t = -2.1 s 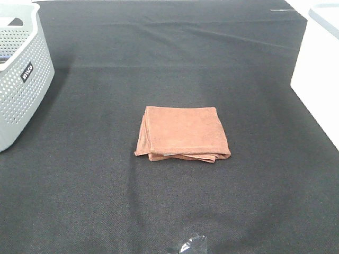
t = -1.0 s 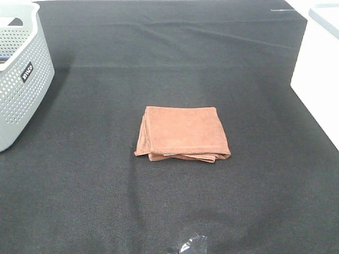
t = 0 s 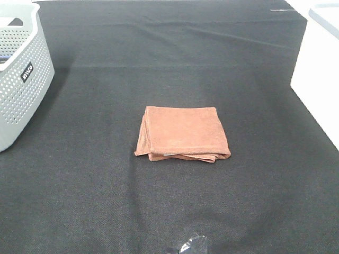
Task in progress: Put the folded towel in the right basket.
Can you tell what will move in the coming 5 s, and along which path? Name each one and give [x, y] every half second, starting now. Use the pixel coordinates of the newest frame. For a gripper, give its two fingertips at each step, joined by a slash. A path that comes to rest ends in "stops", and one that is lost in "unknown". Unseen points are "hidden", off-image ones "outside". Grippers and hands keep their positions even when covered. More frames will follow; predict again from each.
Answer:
black robot gripper: outside outside outside outside outside [318, 16]/[338, 40] [293, 24]/[324, 48] [255, 35]/[302, 60] [221, 95]/[263, 113] [210, 112]/[249, 129] [200, 120]/[238, 136]

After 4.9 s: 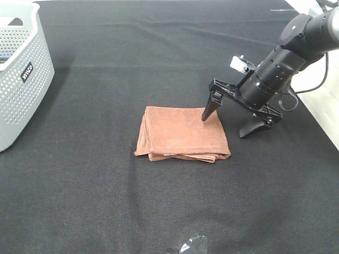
folded orange towel: [183, 133] [182, 134] [173, 134] [170, 135] [201, 93] [281, 17] hidden hidden hidden hidden hidden
black robot gripper: [203, 120]/[241, 137] [179, 116]/[219, 130] [174, 125]/[192, 131] [174, 131]/[181, 133] [185, 89]/[192, 92] outside outside outside outside outside outside

